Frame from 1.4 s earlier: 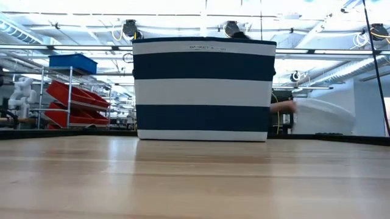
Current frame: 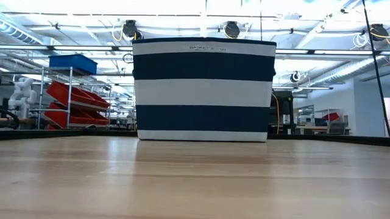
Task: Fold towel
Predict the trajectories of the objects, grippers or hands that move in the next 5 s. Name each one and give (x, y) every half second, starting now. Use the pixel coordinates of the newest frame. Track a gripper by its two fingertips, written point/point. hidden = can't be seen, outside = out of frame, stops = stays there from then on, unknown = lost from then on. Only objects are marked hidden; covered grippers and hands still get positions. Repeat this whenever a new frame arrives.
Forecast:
robot's left gripper: outside outside (116, 17)/(105, 3) (117, 32)/(107, 20) (112, 48)/(102, 37) (107, 44)/(98, 32) (104, 61)/(96, 51) stops
robot's right gripper: outside outside outside/(323, 4) (329, 20)/(313, 30) (327, 26)/(312, 35) (326, 41)/(311, 50) (326, 42)/(311, 50) (323, 34)/(309, 42) (315, 31)/(304, 40) stops

